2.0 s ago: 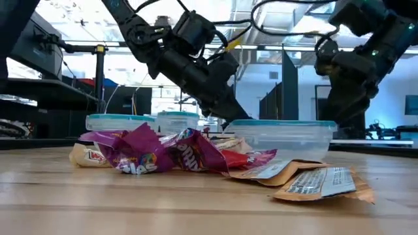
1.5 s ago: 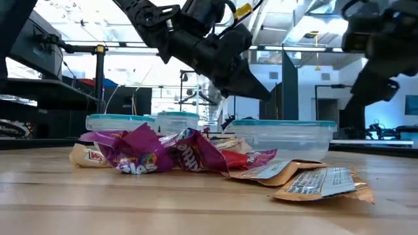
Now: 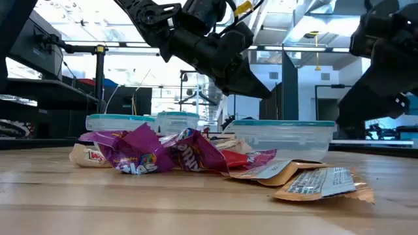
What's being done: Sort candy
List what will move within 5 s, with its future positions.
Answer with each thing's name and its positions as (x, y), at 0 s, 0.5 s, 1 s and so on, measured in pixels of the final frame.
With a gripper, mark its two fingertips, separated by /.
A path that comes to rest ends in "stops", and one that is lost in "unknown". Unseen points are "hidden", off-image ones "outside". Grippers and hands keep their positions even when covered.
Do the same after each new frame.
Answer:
large clear plastic container: (282, 142) (282, 142) (282, 142) (282, 142) (278, 142) (259, 137) (240, 131) (240, 132) (240, 134) (238, 135) (236, 136)
large teal-rimmed lid: (283, 124) (283, 124) (283, 124) (282, 124) (278, 124) (259, 117) (240, 109) (241, 111) (240, 112) (239, 112) (237, 113)
purple Wild Berry Skittles packet: (131, 150) (131, 150) (131, 150) (131, 150) (131, 150) (120, 150) (108, 150) (108, 150) (107, 150) (95, 150) (86, 150)
crumpled purple Skittles packet: (193, 152) (193, 152) (193, 152) (193, 152) (193, 152) (190, 152) (187, 153) (187, 153) (186, 153) (178, 153) (171, 154)
gold Twix candy: (93, 156) (93, 156) (93, 156) (93, 156) (93, 156) (82, 156) (72, 156) (72, 156) (72, 156) (70, 156) (68, 157)
red candy packet: (233, 159) (233, 159) (233, 159) (233, 159) (233, 159) (231, 158) (229, 157) (228, 156) (223, 154) (219, 159) (217, 163)
flat magenta candy packet: (255, 159) (255, 159) (255, 159) (255, 159) (255, 159) (256, 159) (257, 160) (256, 160) (253, 160) (244, 160) (236, 159)
left gripper: (269, 97)/(271, 95) (272, 95)/(274, 93) (277, 97)/(279, 94) (292, 112)/(294, 109) (296, 121)/(298, 119) (294, 114)/(297, 112) (293, 107)/(295, 104) (241, 95)/(245, 94) (252, 114)/(256, 112) (260, 109)/(264, 108) (263, 99)/(267, 97)
right gripper: (338, 124)/(341, 129) (339, 119)/(340, 133) (335, 118)/(335, 138) (310, 138)/(313, 150) (306, 131)/(309, 144) (302, 124)/(302, 138) (297, 117)/(296, 133) (300, 122)/(296, 136) (295, 113)/(285, 129) (313, 91)/(299, 111) (324, 74)/(308, 96)

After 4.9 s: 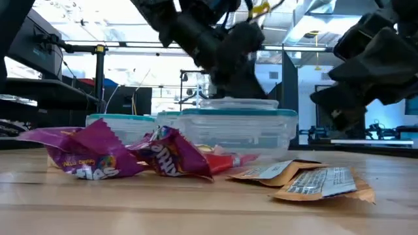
large clear plastic container: (236, 136) (236, 136) (236, 136) (236, 136) (242, 138) (251, 141) (251, 141) (256, 141) (276, 142) stops
large teal-rimmed lid: (237, 113) (237, 113) (237, 113) (237, 113) (243, 115) (251, 119) (252, 120) (256, 120) (277, 121) stops
left gripper: (266, 106)/(270, 104) (237, 89)/(241, 86) (189, 95)/(192, 93) (159, 120)/(163, 119) (180, 122)/(184, 120) (192, 113)/(195, 111) (181, 104)/(184, 102) (187, 116)/(190, 114) (216, 127)/(219, 125) (234, 111)/(238, 108) (253, 95)/(256, 92)
right gripper: (328, 74)/(310, 97) (301, 79)/(292, 93) (265, 88)/(263, 95) (266, 91)/(262, 99) (269, 87)/(267, 95) (278, 81)/(276, 88) (285, 78)/(283, 85) (282, 80)/(280, 88) (288, 108)/(285, 112) (298, 112)/(296, 114) (309, 117)/(306, 115)

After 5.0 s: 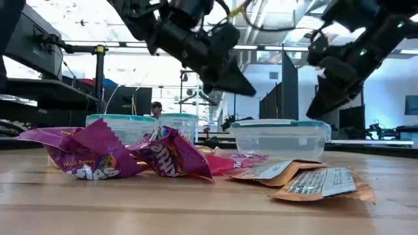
left gripper: (253, 95)/(256, 92) (248, 118)/(252, 116) (249, 85)/(252, 82) (270, 90)/(273, 86) (279, 121)/(282, 118) (277, 121)/(280, 118) (280, 118)/(284, 115) (284, 118)/(288, 116) (286, 119)/(290, 117) (287, 116)/(290, 114) (257, 74)/(259, 71)
right gripper: (309, 117)/(306, 115) (303, 118)/(300, 114) (314, 73)/(312, 82) (333, 103)/(336, 120) (340, 112)/(327, 136) (340, 112)/(325, 135) (334, 131)/(327, 145) (322, 132)/(317, 145) (319, 105)/(308, 127) (333, 69)/(311, 96) (292, 84)/(292, 88)

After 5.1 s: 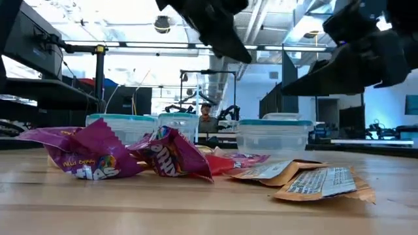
large clear plastic container: (272, 142) (271, 142) (271, 142) (270, 141) (269, 140) (268, 139) (274, 140) (280, 142) (286, 143) (291, 143) (291, 143)
large teal-rimmed lid: (274, 123) (273, 123) (272, 123) (271, 122) (270, 120) (268, 119) (281, 113) (293, 107) (305, 102) (339, 104) (336, 115)
left gripper: (249, 63)/(251, 60) (236, 75)/(239, 71) (223, 86)/(227, 83) (221, 88)/(224, 85) (221, 88)/(224, 85) (221, 88)/(225, 85) (219, 77)/(223, 74) (217, 66)/(221, 62) (216, 54)/(219, 51) (212, 56)/(216, 53) (212, 56)/(215, 54)
right gripper: (281, 90)/(287, 87) (279, 102)/(280, 96) (277, 113)/(273, 105) (275, 111)/(270, 103) (272, 105)/(269, 99) (270, 99)/(267, 95) (282, 81)/(278, 77) (293, 63)/(290, 59) (304, 44)/(301, 41) (322, 52)/(320, 49) (324, 73)/(322, 70)

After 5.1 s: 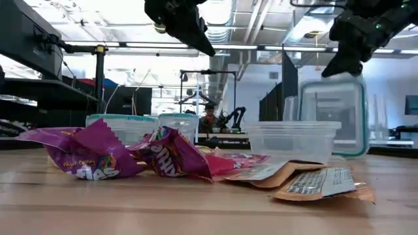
large clear plastic container: (291, 143) (291, 143) (291, 143) (291, 143) (299, 127) (312, 101) (329, 123) (334, 132) (338, 139) stops
large teal-rimmed lid: (334, 117) (332, 153) stops
left gripper: (212, 56)/(216, 54) (212, 56)/(216, 54) (207, 60)/(210, 58) (201, 64)/(205, 62) (197, 67)/(201, 64) (195, 68)/(198, 66) (197, 67)/(200, 65) (197, 67)/(200, 65) (196, 67)/(200, 65) (194, 69)/(198, 66) (192, 70)/(195, 67)
right gripper: (324, 77)/(321, 74) (327, 93)/(324, 91) (311, 106)/(309, 104) (296, 119)/(293, 116) (302, 111)/(298, 108) (321, 88)/(317, 86) (342, 105)/(338, 103) (328, 92)/(324, 90) (321, 96)/(317, 94) (330, 148)/(325, 146) (329, 163)/(324, 161)

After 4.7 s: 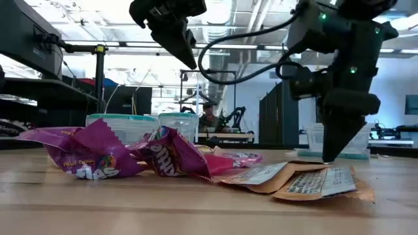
left gripper: (193, 69)/(197, 67) (191, 70)/(195, 68) (191, 70)/(195, 68) (191, 70)/(195, 68) (191, 70)/(195, 68) (192, 70)/(195, 68) (191, 73)/(195, 70) (184, 83)/(188, 81) (178, 93)/(182, 91) (194, 120)/(198, 118) (200, 123)/(204, 121)
right gripper: (329, 163)/(324, 161) (329, 163)/(325, 161) (330, 160)/(326, 158) (330, 157)/(326, 155) (327, 146)/(323, 144) (312, 116)/(308, 114) (300, 98)/(296, 94) (282, 81)/(279, 73) (264, 64)/(263, 52) (261, 86)/(259, 76) (263, 82)/(261, 72)

